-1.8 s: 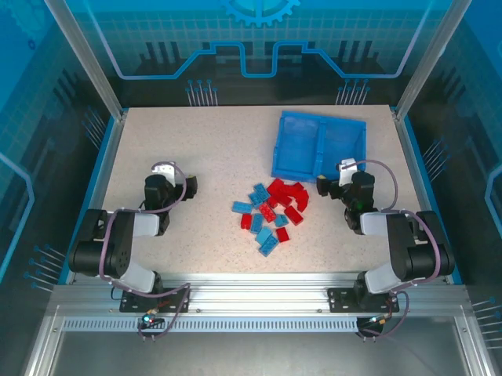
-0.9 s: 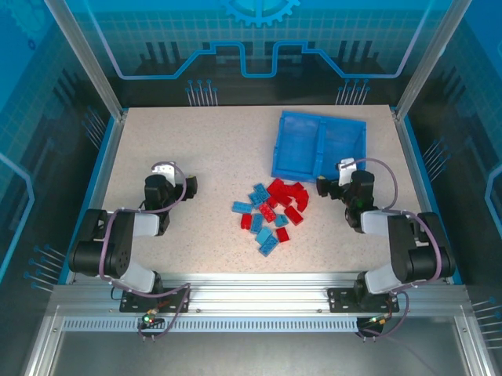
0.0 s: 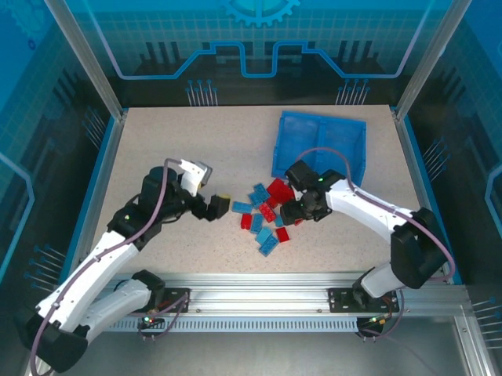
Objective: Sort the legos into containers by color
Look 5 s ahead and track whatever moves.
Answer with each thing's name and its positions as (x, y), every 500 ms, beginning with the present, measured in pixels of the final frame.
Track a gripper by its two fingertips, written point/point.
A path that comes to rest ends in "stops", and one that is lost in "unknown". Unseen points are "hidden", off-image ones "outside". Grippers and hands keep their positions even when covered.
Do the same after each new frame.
long red brick: (293, 215) hidden hidden (311, 164) hidden hidden (333, 164) stops
long blue brick: (242, 208) (242, 208) (242, 208) (242, 208) (242, 208) (242, 208) (242, 208) (245, 201) (250, 190) (256, 178) hidden
robot's left gripper: (206, 181)/(229, 197) (209, 211)/(222, 237) (217, 209)/(229, 235) (224, 196)/(237, 220) (224, 187)/(242, 204) (219, 182)/(242, 186) (218, 199)/(235, 182) (228, 214)/(238, 197) (234, 222)/(243, 207) (237, 215)/(242, 209) (288, 131)/(298, 128)
robot's right gripper: (288, 219)/(310, 213) (289, 224)/(303, 218) (289, 223)/(297, 220) (321, 165)/(329, 165) (331, 155)/(338, 157) (330, 158)/(340, 162) (328, 144)/(345, 151) (291, 179)/(319, 183) (296, 194)/(323, 195) (294, 209)/(316, 202) (310, 188)/(337, 182)

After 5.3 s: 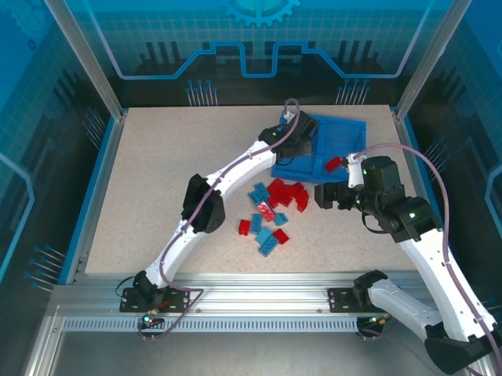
long red brick: (266, 211) (266, 211) (266, 211) (266, 211) (267, 211) (270, 208) hidden (341, 158) hidden (344, 174) hidden
robot's left gripper: (295, 145)/(304, 145) (292, 147)/(308, 148) (274, 111)/(293, 112) (212, 167)/(235, 182) (204, 194)/(226, 218) (207, 196)/(228, 219) (217, 191)/(240, 212) (220, 187)/(246, 199) (212, 196)/(239, 186) (234, 201)/(254, 184) (249, 203)/(264, 191)
robot's right gripper: (319, 189)/(348, 184) (320, 192)/(349, 188) (303, 204)/(327, 198) (263, 220)/(282, 206) (256, 210)/(267, 202) (261, 204)/(269, 199) (318, 150)/(327, 149) (337, 151)/(345, 153) (333, 151)/(345, 154) (335, 138)/(351, 144) (303, 187)/(321, 188)

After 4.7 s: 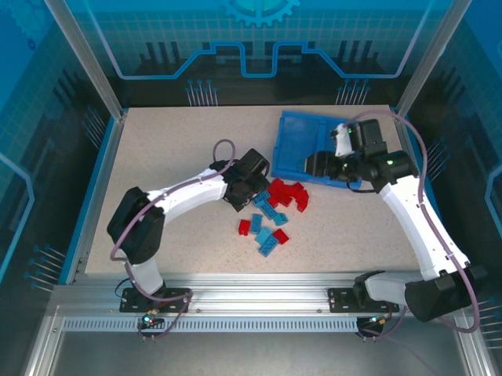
long blue brick: (256, 198) (256, 198) (252, 202) (248, 205) hidden hidden (289, 164) (289, 164) (289, 164) (289, 164) hidden
robot's left gripper: (243, 202)/(261, 187) (248, 205)/(262, 196) (246, 209)/(256, 203) (244, 209)/(251, 204) (279, 151)/(288, 147) (294, 153)/(303, 152) (293, 154)/(307, 152) (283, 116)/(301, 115) (239, 162)/(256, 176) (166, 155)/(197, 176) (169, 181)/(196, 203)
robot's right gripper: (309, 166)/(326, 169) (302, 189)/(320, 190) (300, 190)/(318, 191) (295, 191)/(313, 190) (306, 180)/(326, 179) (316, 177)/(337, 178) (318, 177)/(339, 178) (312, 184)/(332, 184) (269, 219)/(287, 209) (233, 232)/(245, 213) (238, 234)/(245, 216)

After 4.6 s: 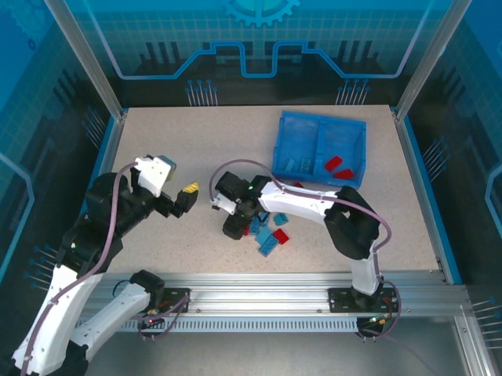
small red brick: (244, 227) hidden hidden hidden hidden (333, 166) (333, 167) (333, 168) hidden hidden hidden
long blue brick: hidden hidden hidden (261, 192) (261, 192) (261, 192) (261, 192) (261, 192) (261, 192) (262, 188) (264, 178)
robot's left gripper: (165, 162)/(195, 183) (171, 182)/(197, 204) (186, 194)/(205, 223) (202, 191)/(217, 221) (204, 184)/(221, 212) (201, 181)/(220, 205) (196, 172)/(222, 178) (227, 183)/(247, 166) (251, 191)/(266, 178) (249, 200)/(261, 191) (248, 199)/(255, 194)
robot's right gripper: (232, 232)/(243, 212) (240, 233)/(246, 217) (241, 229)/(246, 219) (269, 166)/(280, 160) (338, 149)/(347, 156) (331, 158)/(339, 168) (340, 144)/(350, 157) (294, 151)/(318, 159) (286, 181)/(313, 180) (298, 199)/(325, 194) (299, 203)/(326, 196)

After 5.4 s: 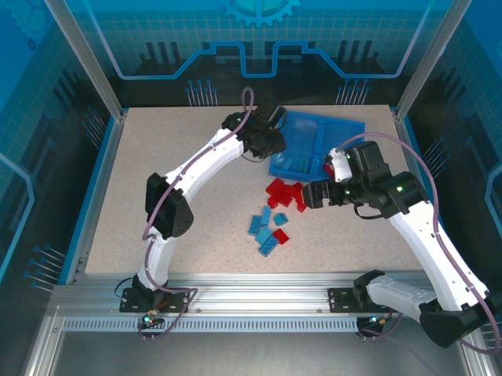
long blue brick: (278, 157) hidden hidden (293, 154) stops
light blue brick: (264, 235) (264, 235) (264, 235) (264, 235) (264, 235) (264, 235) (263, 235) (262, 234) (257, 231) stops
long blue brick: (268, 246) (268, 246) (268, 246) (268, 246) (268, 246) (268, 246) (268, 246) (266, 245) (262, 242) stops
robot's left gripper: (271, 151)/(279, 148) (298, 130)/(306, 131) (295, 142)/(305, 144) (297, 131)/(311, 134) (257, 125)/(280, 141) (230, 192)/(248, 216) (225, 197)/(243, 222) (225, 198)/(243, 222) (225, 198)/(243, 222) (227, 199)/(244, 224) (244, 192)/(261, 216)
robot's right gripper: (307, 194)/(335, 189) (317, 188)/(347, 185) (321, 191)/(350, 189) (319, 192)/(348, 191) (297, 221)/(321, 215) (284, 239)/(301, 228) (280, 247)/(291, 239) (282, 245)/(290, 239) (273, 239)/(281, 232) (277, 222)/(284, 217) (336, 163)/(344, 165)

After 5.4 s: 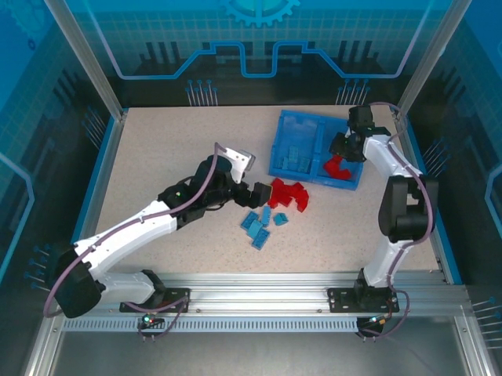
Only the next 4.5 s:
long blue brick: (249, 220) (249, 220) (249, 220) (247, 221) (245, 221) hidden hidden hidden (286, 152) (285, 153)
robot's left gripper: (245, 175)/(269, 188) (231, 194)/(256, 191) (230, 211)/(253, 209) (239, 214)/(259, 213) (239, 219)/(255, 219) (239, 212)/(248, 212) (289, 136)/(298, 137) (294, 146)/(303, 147) (294, 137)/(309, 140) (265, 136)/(290, 158)
robot's right gripper: (334, 150)/(343, 153) (334, 141)/(347, 146) (312, 155)/(331, 162) (314, 179)/(334, 185) (318, 187)/(339, 193) (313, 189)/(332, 194) (312, 184)/(331, 187) (317, 185)/(338, 188) (317, 187)/(338, 190) (306, 206)/(328, 211)

